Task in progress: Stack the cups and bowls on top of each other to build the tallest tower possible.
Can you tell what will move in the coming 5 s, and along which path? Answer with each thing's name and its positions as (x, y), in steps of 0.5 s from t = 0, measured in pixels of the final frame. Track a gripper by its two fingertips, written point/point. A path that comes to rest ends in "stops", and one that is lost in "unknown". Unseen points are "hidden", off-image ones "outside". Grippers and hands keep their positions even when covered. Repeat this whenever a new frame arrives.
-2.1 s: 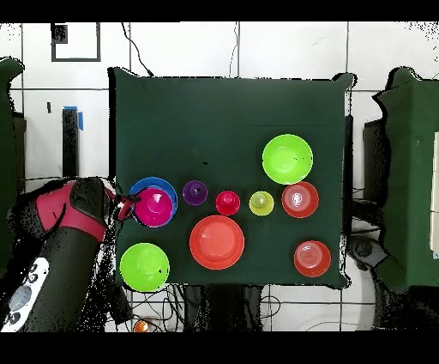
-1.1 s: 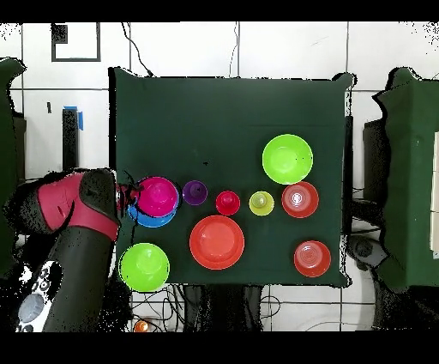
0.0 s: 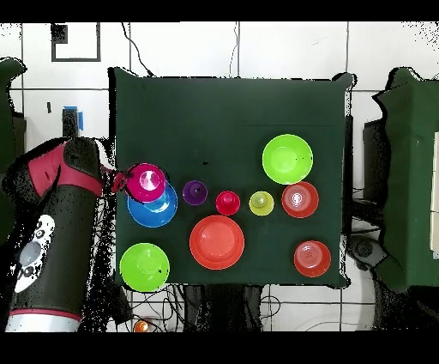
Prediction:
pink bowl: (145, 183) (163, 183) (166, 181) (157, 183) (150, 193) (151, 203) (153, 207) (152, 204) (152, 201) stops
gripper: (127, 171)/(127, 171) (142, 173)/(142, 173) (153, 171)/(153, 171) (147, 173)/(147, 173) (136, 180)/(136, 180) (136, 191)/(136, 191) (139, 198)/(139, 198) (138, 196)/(138, 196) (136, 192)/(136, 192) stops

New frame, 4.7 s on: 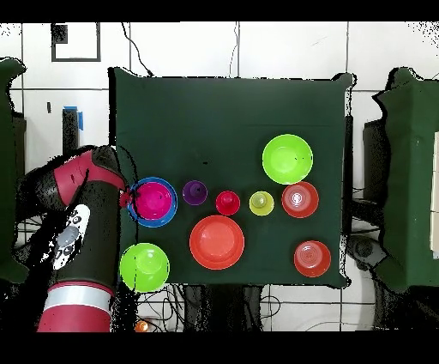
gripper: (139, 192)/(139, 192) (134, 190)/(145, 194) (133, 190)/(144, 195) (130, 185)/(141, 189) (129, 175)/(140, 180) (144, 158)/(157, 165) (178, 149)/(191, 156) (199, 154)/(212, 159) (197, 158)/(210, 163) (194, 168)/(207, 172) (193, 170)/(205, 174)

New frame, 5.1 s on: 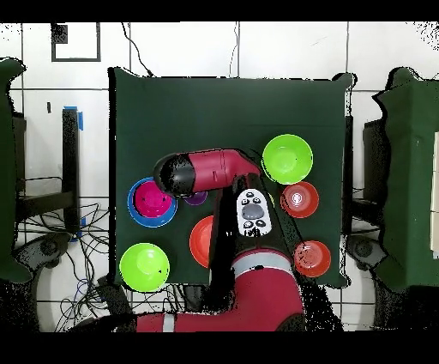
gripper: (192, 169)/(205, 174) (178, 176)/(190, 180) (169, 181)/(182, 184) (178, 191)/(190, 195) (184, 202)/(196, 206) (184, 203)/(197, 207) (191, 202)/(204, 206) (218, 198)/(231, 203) (224, 185)/(235, 190) (208, 183)/(219, 187) (208, 184)/(211, 185)

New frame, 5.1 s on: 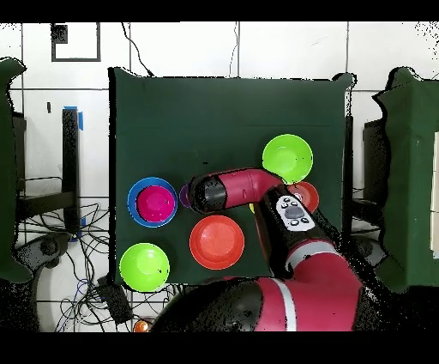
red cup: hidden hidden (223, 201) (222, 199) (220, 192) (220, 192) (220, 192) (220, 192) (220, 192) (220, 192) hidden
gripper: (207, 185)/(210, 186) (205, 189)/(208, 189) (203, 188)/(215, 191) (204, 193)/(217, 196) (214, 191)/(215, 191) (215, 188)/(215, 188) (215, 188)/(217, 188) (211, 186)/(225, 189) (202, 182)/(215, 186) (180, 183)/(194, 187) (188, 189)/(202, 193)

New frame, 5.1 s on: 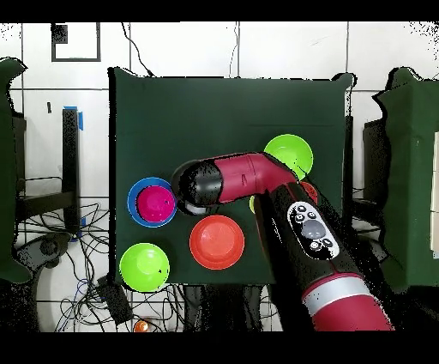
gripper: (196, 190)/(210, 194) (202, 193)/(216, 196) (187, 198)/(201, 200) (178, 204)/(191, 205) (183, 200)/(196, 201) (185, 199)/(198, 199) (186, 198)/(199, 199) (188, 197)/(202, 198) (202, 190)/(216, 192) (206, 191)/(219, 192) (202, 197)/(215, 199)

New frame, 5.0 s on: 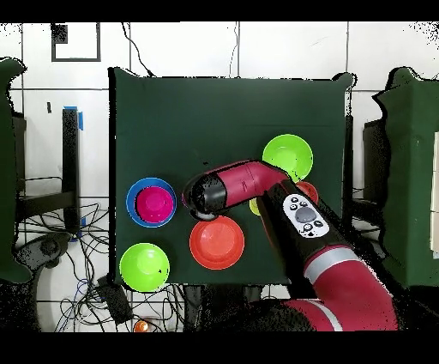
gripper: (201, 199)/(214, 201) (205, 202)/(206, 202) (203, 201)/(203, 201) (204, 194)/(204, 194) (204, 190)/(204, 190) (196, 186)/(196, 186) (170, 188)/(170, 188) (160, 192)/(160, 192) (165, 208)/(165, 208) (170, 219)/(170, 219) (160, 219)/(160, 219)

